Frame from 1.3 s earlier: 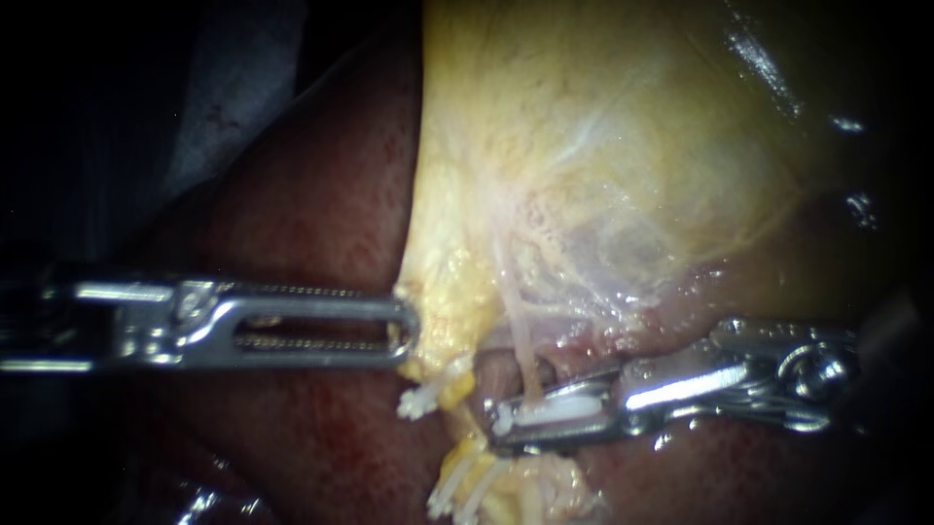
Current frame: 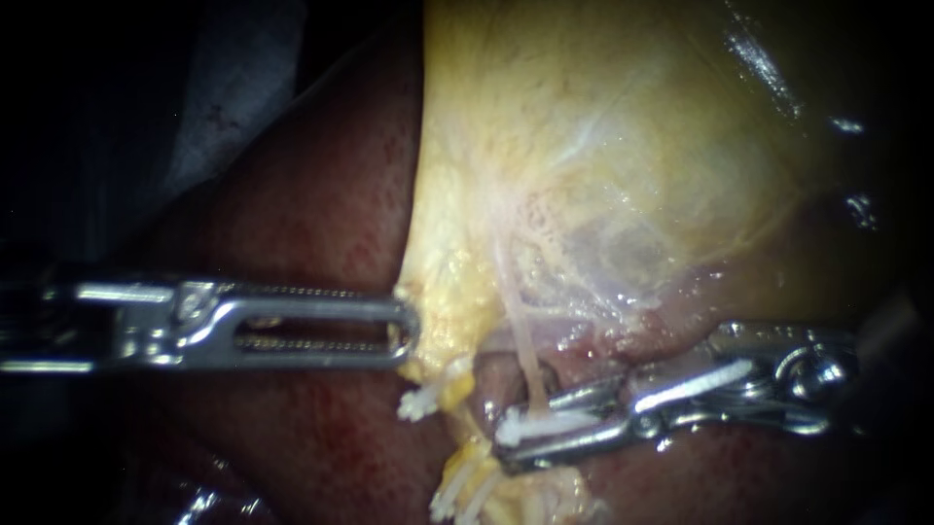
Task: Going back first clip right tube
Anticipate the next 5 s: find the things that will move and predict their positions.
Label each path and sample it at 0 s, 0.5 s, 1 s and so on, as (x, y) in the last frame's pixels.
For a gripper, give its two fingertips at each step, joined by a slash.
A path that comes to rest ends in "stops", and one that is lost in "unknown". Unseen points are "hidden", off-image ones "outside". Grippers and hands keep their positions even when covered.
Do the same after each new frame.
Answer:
white surgical clip: (547, 424) (540, 421) (533, 419) (528, 419) (533, 422) (539, 425) (541, 427) (541, 427) (544, 426) (549, 425) (555, 430)
yellow duct with clips: (450, 382) (450, 382) (450, 382) (450, 382) (450, 382) (450, 382) (450, 382) (450, 382) (456, 380) (471, 379) (500, 386)
left gripper: (417, 332)/(409, 316) (417, 332)/(409, 316) (417, 332)/(409, 316) (417, 333)/(409, 317) (417, 333)/(409, 317) (417, 334)/(409, 318) (417, 331)/(408, 315) (416, 328)/(407, 312) (423, 325)/(415, 311) (441, 327)/(433, 314) (481, 342)/(473, 328)
right gripper: (501, 419)/(501, 461) (508, 403)/(510, 465) (512, 391)/(517, 469) (504, 388)/(513, 471) (502, 378)/(515, 472) (500, 369)/(518, 474) (558, 340)/(580, 449) (625, 296)/(651, 409) (648, 258)/(673, 373) (653, 249)/(679, 363) (649, 245)/(674, 359)

